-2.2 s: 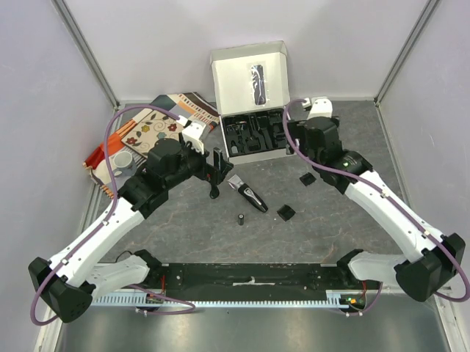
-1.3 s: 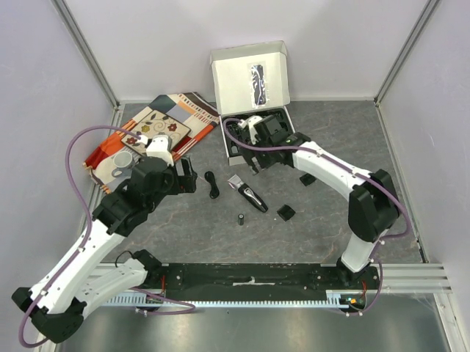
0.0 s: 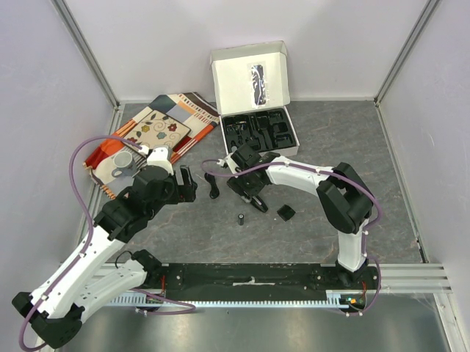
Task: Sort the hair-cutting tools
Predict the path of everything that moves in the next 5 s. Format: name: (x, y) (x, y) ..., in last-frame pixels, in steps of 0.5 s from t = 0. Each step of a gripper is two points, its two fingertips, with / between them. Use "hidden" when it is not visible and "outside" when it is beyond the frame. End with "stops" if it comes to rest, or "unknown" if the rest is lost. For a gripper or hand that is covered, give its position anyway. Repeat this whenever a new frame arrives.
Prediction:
black and silver hair clipper: (248, 194) (249, 195) (259, 171) (269, 140) (267, 133) stops
robot's left gripper: (171, 184)/(195, 184) (171, 185)/(196, 184) (174, 186)/(198, 185) (175, 186)/(198, 186) (180, 184)/(203, 185) (184, 184)/(207, 184) (186, 183)/(209, 184) (186, 183)/(208, 183) (186, 183)/(208, 183) (204, 202)/(219, 203) (216, 216)/(228, 221)
robot's right gripper: (245, 201)/(254, 190) (246, 199)/(251, 193) (248, 169)/(255, 164) (269, 128)/(277, 126) (264, 129)/(271, 126) (264, 130)/(271, 128) (259, 130)/(272, 126) (264, 113)/(264, 113) (262, 136)/(268, 133) (272, 160)/(284, 157) (273, 185)/(286, 180)

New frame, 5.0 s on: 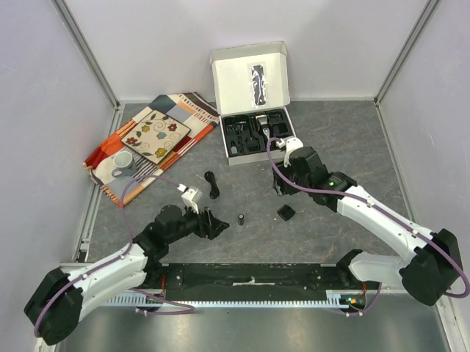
small black cylinder: (241, 219) (241, 219) (241, 219) (240, 218) (248, 208) (258, 202) hidden hidden hidden hidden hidden
robot's left gripper: (216, 217)/(228, 223) (229, 219)/(241, 231) (233, 212)/(245, 225) (237, 215)/(244, 222) (244, 218)/(244, 218) (261, 208)/(261, 208) (262, 177)/(262, 177) (262, 133)/(262, 133) (255, 131)/(255, 131) (260, 130)/(260, 130) (256, 123)/(256, 123)
robot's right gripper: (274, 185)/(286, 180) (272, 191)/(285, 186) (270, 194)/(282, 188) (268, 197)/(280, 192) (268, 199)/(279, 193) (271, 197)/(283, 191) (286, 186)/(300, 181) (287, 182)/(303, 179) (282, 191)/(297, 188) (276, 194)/(291, 190) (275, 195)/(289, 192)

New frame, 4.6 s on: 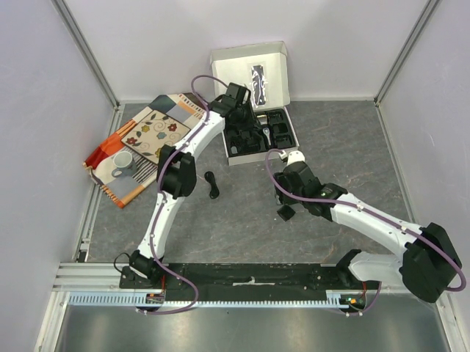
white box with black tray: (255, 104) (255, 104) (255, 104) (255, 104) (255, 104) (255, 104) (254, 105) (253, 108) (254, 125) (259, 140) (261, 141)
robot's left gripper: (259, 128)/(259, 128) (256, 123)/(256, 123) (238, 135)/(238, 135) (226, 155)/(226, 155) (223, 164)/(223, 164) (224, 163)/(224, 163) (224, 164)/(224, 164) (220, 163)/(220, 163) (217, 165)/(217, 165) (217, 167)/(217, 167) (233, 157)/(233, 157)
robot's right gripper: (276, 194)/(290, 191) (273, 187)/(288, 184) (254, 150)/(268, 147) (254, 146)/(267, 143) (258, 144)/(271, 142) (258, 146)/(270, 144) (256, 151)/(269, 149) (255, 155)/(268, 153) (257, 167)/(270, 165) (257, 182)/(270, 181) (262, 165)/(279, 164)

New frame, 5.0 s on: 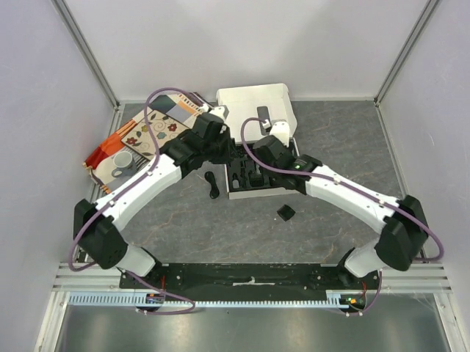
robot's left gripper: (235, 156)/(235, 156) (259, 152)/(259, 152) (265, 156)/(265, 156) (263, 158)/(263, 158) (261, 158)/(261, 158) (260, 159)/(261, 159) (261, 159)/(262, 159) (261, 161)/(263, 160) (259, 161)/(263, 161) (258, 160)/(263, 160) (255, 154)/(256, 154)
robot's right gripper: (263, 163)/(281, 161) (282, 167)/(301, 166) (284, 183)/(303, 181) (282, 183)/(300, 181) (280, 183)/(299, 181) (280, 184)/(298, 182) (280, 186)/(298, 183) (280, 188)/(299, 186) (279, 189)/(298, 186) (278, 189)/(297, 186) (273, 182)/(292, 179)

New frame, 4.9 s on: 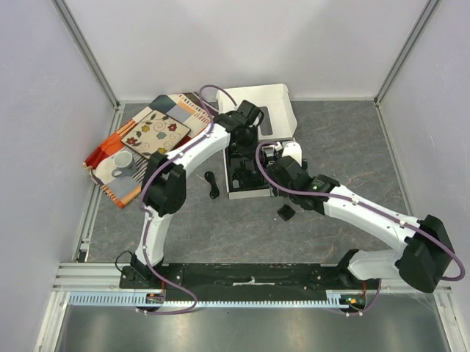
robot's left gripper: (256, 156)/(258, 156) (232, 163)/(232, 163) (215, 184)/(215, 184) (216, 186)/(216, 186) (217, 185)/(217, 185) (214, 183)/(214, 183) (212, 189)/(212, 189) (211, 192)/(211, 192) (211, 194)/(211, 194) stops
robot's right gripper: (274, 185)/(294, 182) (270, 165)/(270, 165) (264, 152)/(264, 152) (258, 154)/(258, 154) (261, 150)/(261, 150) (286, 148)/(304, 147) (298, 197)/(316, 196) (285, 210)/(303, 205) (293, 205)/(306, 203) (304, 207)/(304, 207) (300, 207)/(300, 207)

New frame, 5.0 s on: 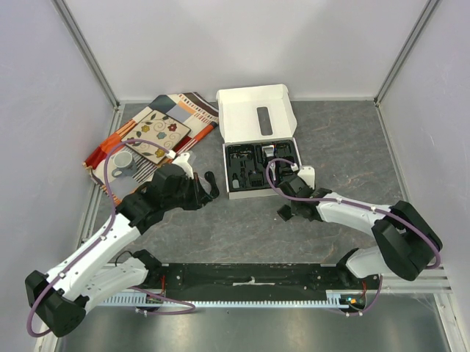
black comb attachment: (286, 213) (280, 218) (274, 222) hidden hidden hidden (255, 216) hidden hidden hidden hidden
robot's left gripper: (211, 198)/(211, 198) (210, 199)/(210, 199) (207, 200)/(207, 200) (204, 203)/(204, 203) stops
robot's right gripper: (301, 207)/(301, 207) (291, 207)/(291, 207) (284, 224)/(284, 224) (264, 226)/(264, 226) (252, 221)/(252, 221) (245, 221)/(260, 208) (260, 212)/(272, 194) (257, 226)/(260, 206) (254, 224)/(257, 204) (252, 223)/(255, 206) (253, 220)/(254, 209)

